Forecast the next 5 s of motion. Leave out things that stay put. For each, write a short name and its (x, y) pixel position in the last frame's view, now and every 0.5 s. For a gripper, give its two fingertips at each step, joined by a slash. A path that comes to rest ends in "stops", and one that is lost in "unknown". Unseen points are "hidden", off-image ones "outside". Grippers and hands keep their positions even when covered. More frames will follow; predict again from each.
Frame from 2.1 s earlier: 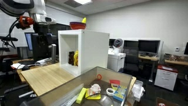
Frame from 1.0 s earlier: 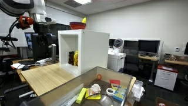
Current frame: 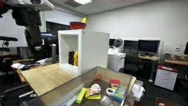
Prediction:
gripper: (39, 56)/(35, 54) (44, 44)/(41, 44) (65, 32)/(58, 34) (74, 30)/(67, 32) (87, 27)/(78, 30) (98, 43)/(88, 42) (100, 54)/(91, 51) (102, 61)/(93, 56) (107, 73)/(99, 65) (107, 75)/(101, 68) (108, 77)/(102, 70)

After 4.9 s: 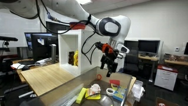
white plastic ring: (110, 92) (110, 92) (110, 92) (110, 92) (111, 91) (111, 91) (111, 93) (109, 99) (107, 103) stops
long yellow block: (81, 95) (81, 95) (81, 95) (81, 95) (82, 95) (82, 95) (82, 96) (81, 97) (78, 100) stops
white fitting with yellow base: (94, 92) (94, 92) (94, 92) (94, 92) (94, 92) (95, 92) (95, 92) (94, 94) (91, 98) stops
blue and yellow box: (120, 93) (120, 93) (120, 93) (120, 93) (120, 93) (121, 93) (121, 94) (122, 96) stops
gripper: (108, 77)/(102, 69) (109, 78)/(104, 73) (110, 75)/(106, 71) (113, 78)/(109, 73) (110, 91)/(108, 86) (111, 93)/(108, 88) (115, 96)/(110, 90) (114, 103)/(107, 95) (103, 102)/(97, 93) (105, 92)/(99, 85) (103, 85)/(97, 80)

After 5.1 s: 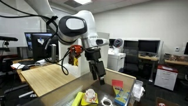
gripper: (102, 85)/(96, 80) (97, 81)/(91, 78) (97, 76)/(92, 73) (92, 61)/(87, 62) (95, 52)/(86, 56) (101, 46)/(89, 50) (91, 52)/(80, 50) (88, 56)/(81, 51) (90, 58)/(84, 53) (93, 62)/(87, 57) (101, 70)/(95, 63)

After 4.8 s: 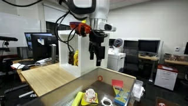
gripper: (98, 66)/(92, 60) (105, 76)/(98, 69) (105, 79)/(99, 71) (105, 79)/(99, 71) (104, 82)/(98, 74) (105, 82)/(99, 74) (105, 90)/(99, 81) (108, 101)/(104, 89) (108, 102)/(106, 90) (108, 103)/(105, 91) (107, 102)/(105, 93)

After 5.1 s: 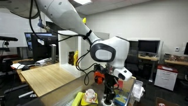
white plastic ring: (108, 102) (107, 100) (107, 99) (107, 99) (107, 99) (109, 101) (113, 101) stops
gripper: (107, 101)/(106, 94) (106, 98)/(106, 96) (106, 97)/(106, 96) (106, 97)/(106, 96) (106, 97)/(106, 96) (108, 100)/(108, 98) (112, 99)/(112, 98) (112, 99)/(112, 98) (110, 99)/(110, 98) stops

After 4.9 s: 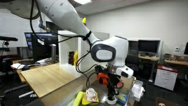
white plastic ring: (112, 100) (112, 100) (112, 100) (112, 100) (112, 100) (112, 100) (112, 100) (112, 100) (112, 100) (110, 100) (108, 100)
gripper: (110, 99)/(109, 97) (110, 98)/(109, 97) (110, 98)/(109, 97) (110, 98)/(109, 97) (110, 98)/(109, 97) (110, 98)/(109, 97) (110, 98)/(109, 97) (110, 98)/(109, 97) (110, 98)/(109, 97) (110, 99)/(109, 97) (104, 97)/(104, 96)

